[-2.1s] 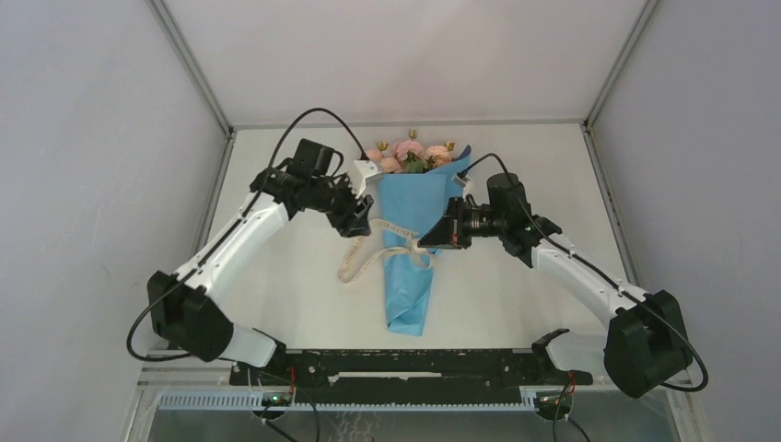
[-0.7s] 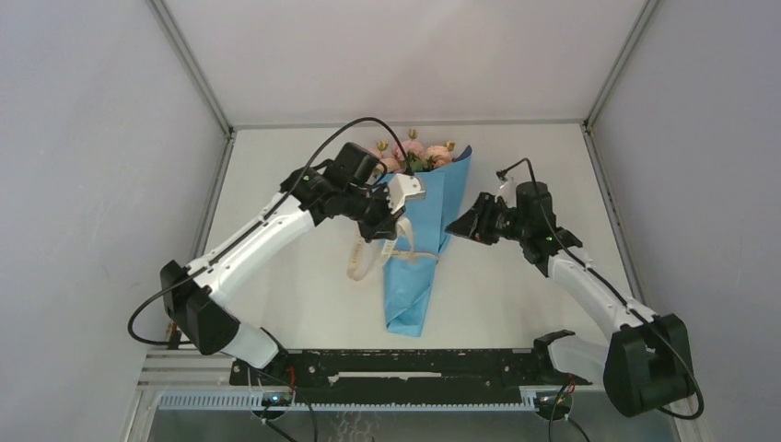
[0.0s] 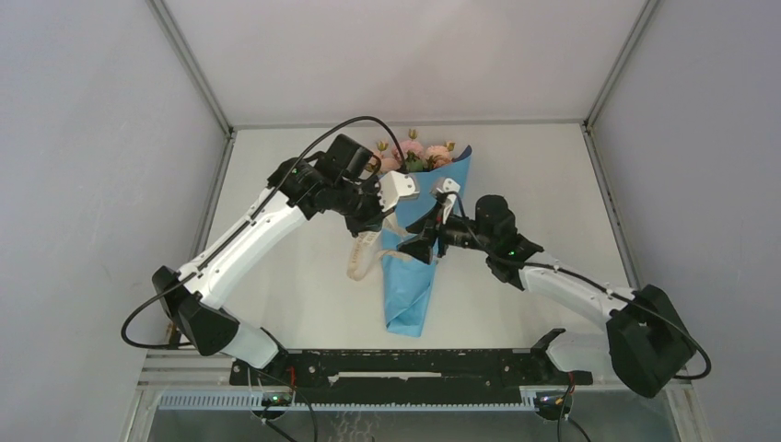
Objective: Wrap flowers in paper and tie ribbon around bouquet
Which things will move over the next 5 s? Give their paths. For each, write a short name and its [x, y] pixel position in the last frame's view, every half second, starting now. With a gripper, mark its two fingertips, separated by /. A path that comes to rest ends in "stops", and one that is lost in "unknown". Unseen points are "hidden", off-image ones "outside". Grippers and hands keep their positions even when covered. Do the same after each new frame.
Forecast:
cream ribbon: [382, 250] [386, 248] [385, 248] [387, 250] [389, 251] [390, 251] [386, 248] [381, 244] [383, 238] [390, 243] [403, 259]
robot's left gripper: [380, 229]/[380, 229] [371, 212]/[382, 229] [353, 222]/[376, 233] [378, 235]/[378, 235] [338, 229]/[338, 229] [323, 218]/[323, 218] [332, 219]/[332, 219] [347, 224]/[347, 224] [353, 226]/[353, 226] [269, 231]/[269, 231] [256, 257]/[256, 257]
robot's right gripper: [397, 247]/[405, 230] [397, 229]/[397, 229] [401, 237]/[401, 237] [405, 237]/[405, 237] [412, 233]/[412, 233] [412, 229]/[412, 229] [405, 234]/[405, 234] [357, 230]/[357, 230] [359, 230]/[359, 230] [535, 194]/[535, 194] [549, 246]/[549, 246]

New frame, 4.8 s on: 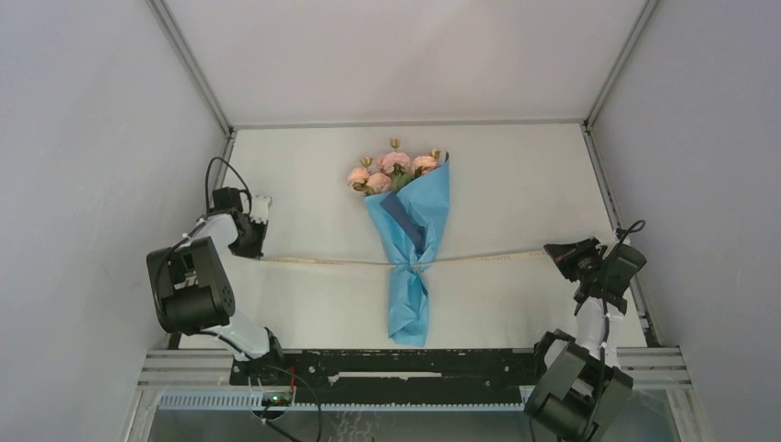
cream ribbon: [403, 263] [409, 255] [424, 255] [439, 255] [439, 255] [439, 256] [439, 261] stops
robot's left gripper: [257, 257]/[257, 257] [255, 258]/[255, 258] [312, 209]/[312, 209] [346, 215]/[346, 215] [343, 217]/[343, 217] [340, 219]/[340, 219] [294, 296]/[299, 326] [348, 259]/[359, 286] [380, 247]/[388, 263] [389, 254]/[389, 254] [388, 252]/[388, 252]
robot's right gripper: [549, 245]/[549, 245] [548, 250]/[548, 250] [545, 233]/[562, 255] [466, 241]/[488, 233] [369, 271]/[380, 243] [360, 244]/[360, 244] [371, 236]/[371, 236] [374, 241]/[374, 241] [378, 241]/[378, 241] [379, 239]/[381, 237] [496, 233]/[516, 241]

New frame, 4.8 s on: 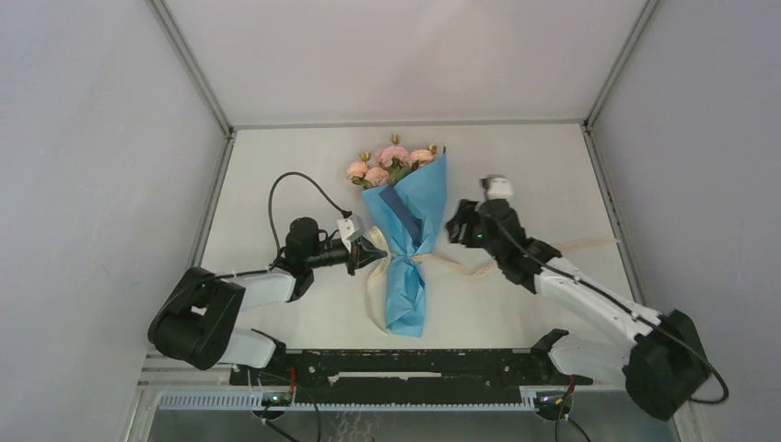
cream ribbon: [439, 264] [439, 264] [433, 263] [401, 261] [384, 265] [383, 270] [382, 271] [380, 273] stops
robot's left gripper: [387, 253]/[387, 253] [388, 250]/[388, 250] [387, 251]/[387, 251] [385, 264]/[385, 264] [385, 273]/[385, 273] [385, 275]/[385, 275] [385, 275]/[385, 275] [384, 273]/[385, 281] [343, 236]/[352, 255] [331, 246]/[340, 265] [339, 259]/[339, 259]
robot's right gripper: [449, 225]/[468, 226] [500, 258]/[516, 267] [492, 253]/[492, 253] [386, 195]/[386, 195] [333, 233]/[341, 228] [380, 243]/[386, 231] [377, 285]/[377, 265] [377, 271]/[377, 271] [385, 258]/[385, 258] [387, 253]/[387, 253] [391, 250]/[391, 250]

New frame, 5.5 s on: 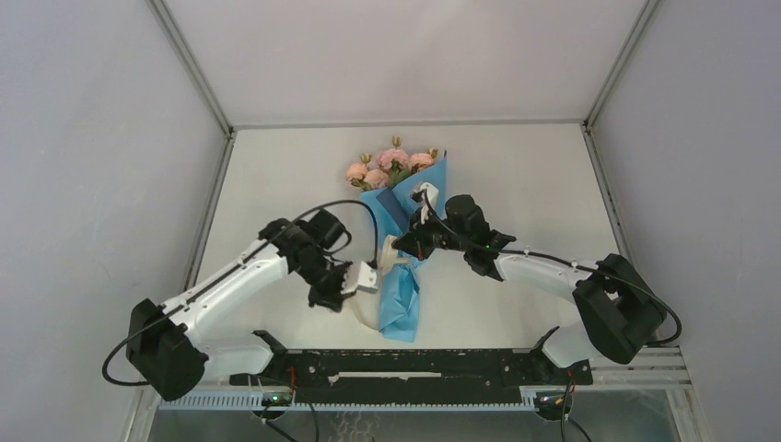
cream ribbon: [377, 276] [383, 295] [389, 302] [388, 298] [388, 297] [387, 294] stops
robot's left gripper: [340, 310]/[340, 310] [412, 310]/[412, 310] [432, 287]/[436, 295] [391, 272]/[393, 295] [370, 257]/[382, 279] [391, 267]/[391, 267] [386, 259]/[386, 259] [385, 262]/[385, 262] [384, 261]/[384, 261] [383, 258]/[383, 258] [382, 254]/[382, 254]
robot's right gripper: [393, 245]/[393, 245] [391, 243]/[391, 243] [394, 242]/[394, 242] [390, 244]/[390, 244] [381, 255]/[381, 255] [381, 255]/[381, 255] [394, 242]/[394, 242] [393, 247]/[393, 247] [389, 266]/[389, 266] [383, 271]/[383, 270] [379, 273]/[380, 270]

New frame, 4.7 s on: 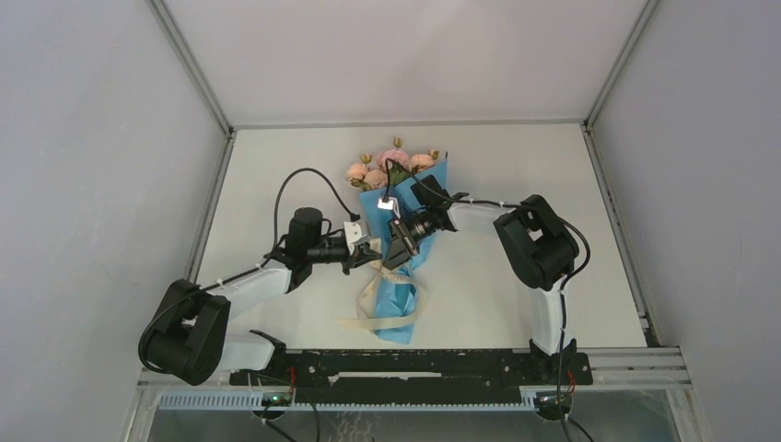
robot's left gripper: [382, 255]/[382, 255] [382, 254]/[382, 254] [380, 250]/[380, 250] [379, 250]/[379, 250] [367, 229]/[377, 255] [351, 251]/[351, 261] [369, 288]/[367, 295] [375, 274]/[372, 284] [377, 270]/[373, 282] [373, 267]/[370, 276] [382, 262]/[379, 271]

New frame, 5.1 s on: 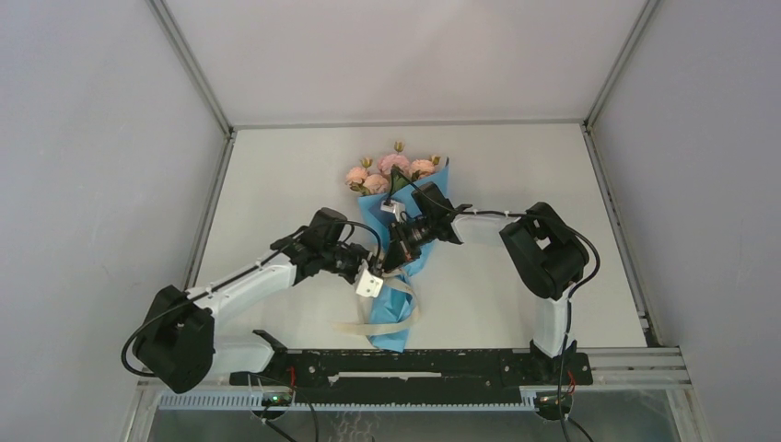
robot's left gripper: [383, 264]/[380, 271] [383, 262]/[381, 268] [382, 264]/[379, 271] [382, 267]/[382, 267] [379, 269]/[379, 269] [377, 271]/[377, 271] [377, 273]/[377, 273] [378, 269]/[378, 269] [377, 273]/[377, 273] [376, 273]/[376, 273] [373, 278]/[373, 278]

